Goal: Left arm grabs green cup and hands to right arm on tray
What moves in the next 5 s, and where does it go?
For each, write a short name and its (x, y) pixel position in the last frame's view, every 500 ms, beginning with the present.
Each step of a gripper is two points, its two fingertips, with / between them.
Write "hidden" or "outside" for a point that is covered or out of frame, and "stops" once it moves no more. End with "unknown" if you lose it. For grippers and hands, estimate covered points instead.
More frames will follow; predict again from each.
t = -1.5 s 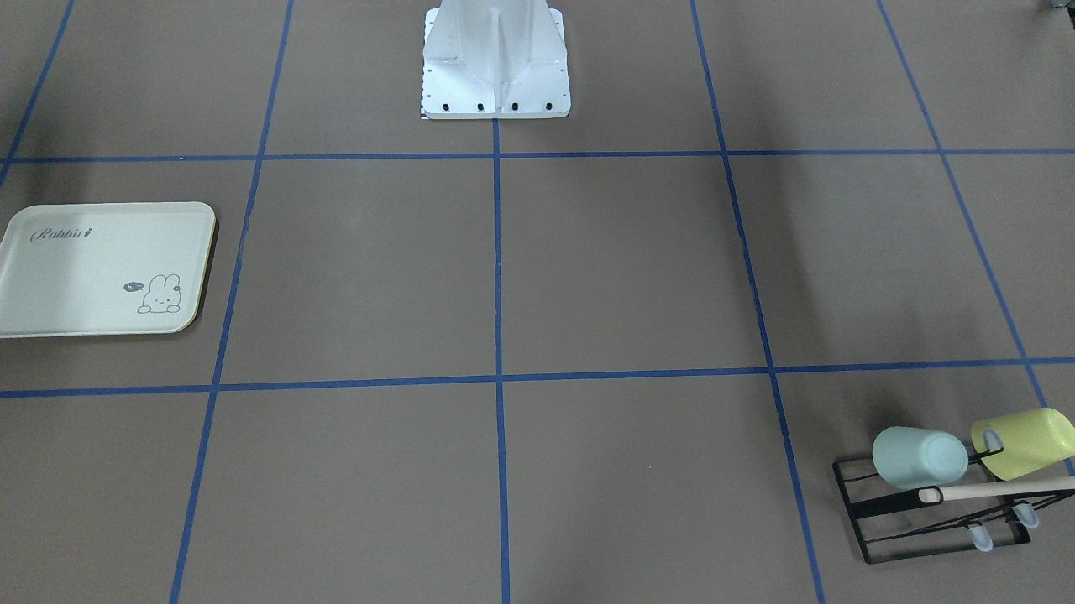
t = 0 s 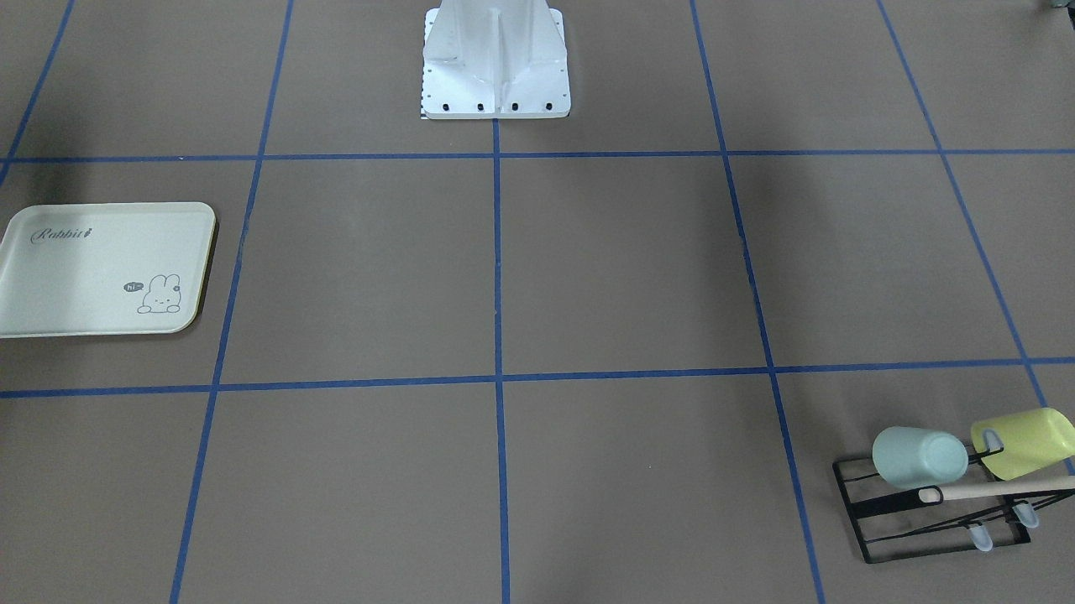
pale green cup: (919, 456) (919, 456) (919, 456) (919, 456) (919, 456) (919, 456) (919, 456) (920, 456) (938, 456) (937, 411) (926, 345)
robot's left gripper: outside outside outside/(1066, 320) (1017, 389)/(946, 366) (978, 455)/(904, 440) (965, 466)/(891, 453) (955, 463)/(882, 450) (949, 466)/(897, 457) (973, 473)/(918, 462) (1017, 427)/(962, 410) (1019, 379)/(969, 360)
robot's right gripper: outside outside (61, 292)/outside (155, 296)/(76, 332) (172, 299)/(94, 334) (175, 298)/(97, 334) (178, 299)/(100, 335) (180, 298)/(101, 334) (181, 297)/(102, 334) (183, 298)/(104, 335) (243, 289)/(170, 326)

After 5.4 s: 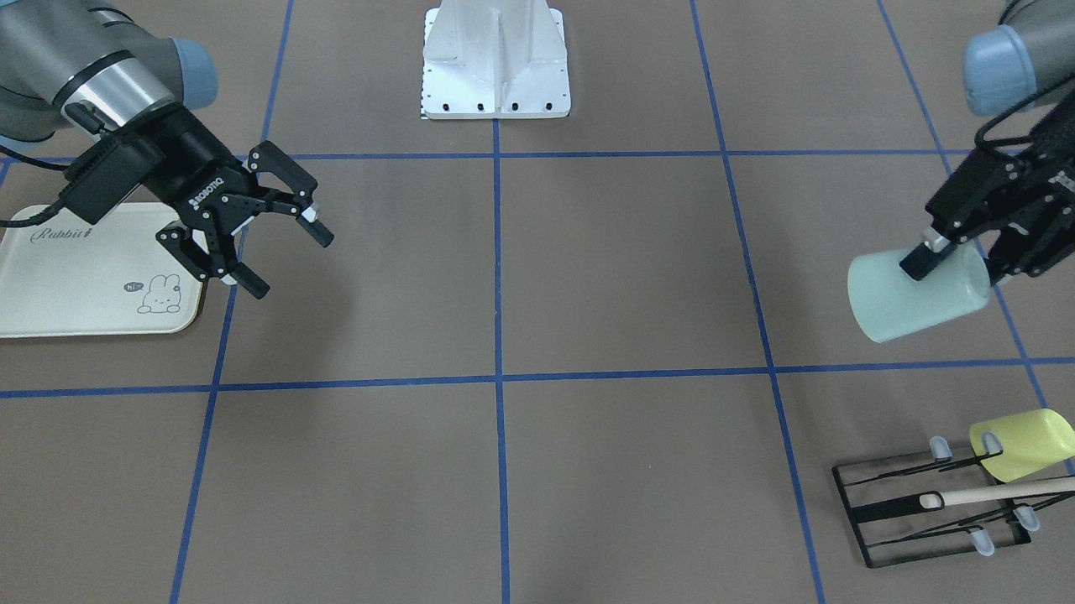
pale green cup: (917, 292) (797, 186) (681, 81) (591, 0) hidden hidden hidden hidden hidden hidden hidden
robot's left gripper: (959, 306)/(915, 284) (830, 198)/(791, 164) (718, 109)/(681, 58) (611, 1)/outside outside outside outside outside outside stops
robot's right gripper: (327, 248)/(266, 295) (399, 129)/(369, 205) outside/(412, 85) outside/(414, 7) outside outside outside outside outside outside outside

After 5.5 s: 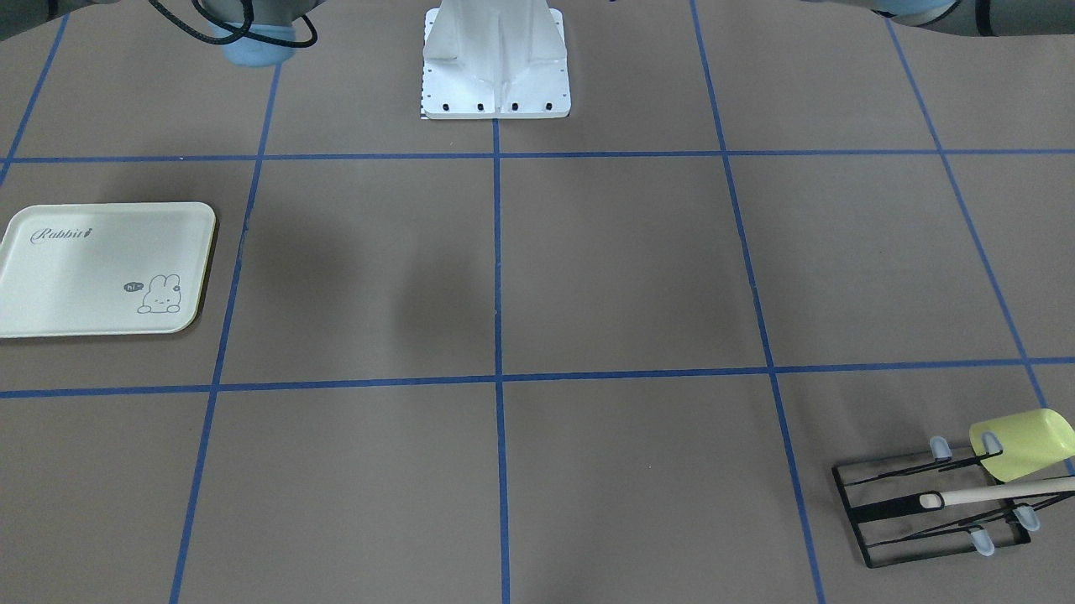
pale green cup: hidden hidden (461, 46) (405, 169) (282, 245) (196, 241) (110, 237) (48, 233) (32, 229) (43, 239) (67, 254)
robot's left gripper: outside (544, 7)/outside (547, 12)/outside (555, 61)/outside (604, 159)/(547, 97) (749, 259)/(686, 226) (930, 292)/(859, 265) (1052, 259)/(980, 241) outside outside outside
robot's right gripper: outside outside outside (432, 147)/(431, 149) (302, 225)/(300, 226) (204, 236)/(202, 236) (119, 225)/(117, 225) (74, 219)/(72, 219) (56, 213)/(53, 213) (45, 218)/(43, 218) (81, 252)/(79, 252)

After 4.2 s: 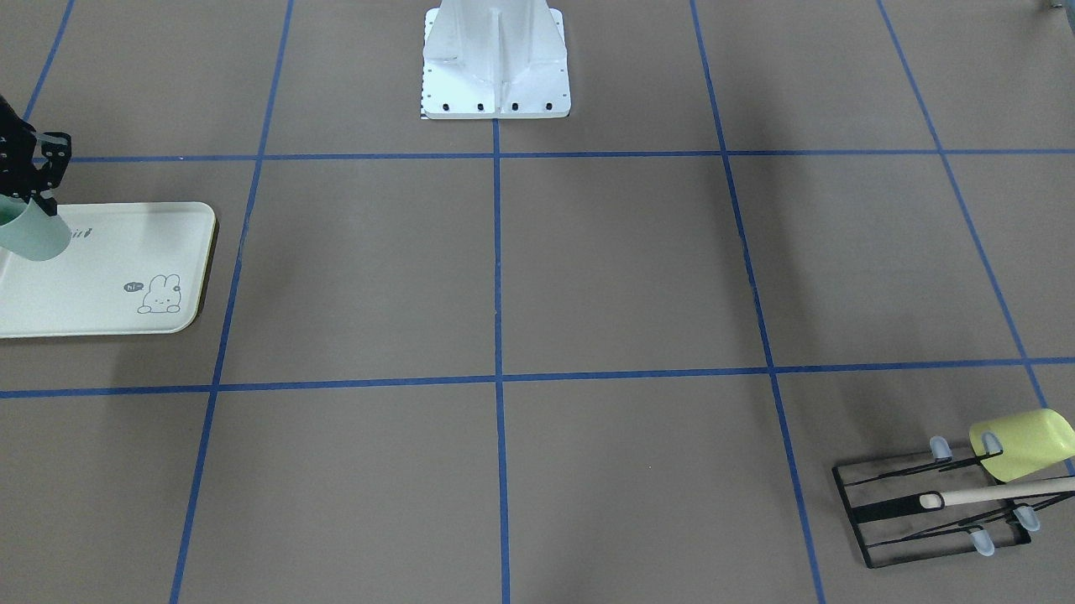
pale green cup: (27, 228) (50, 244) (74, 259) (86, 266) stops
robot's right gripper: (53, 211)/(51, 212) (51, 231)/(49, 231) (91, 255)/(89, 255) (121, 254)/(102, 257) (129, 251)/(61, 264) (4, 253)/outside outside outside outside stops

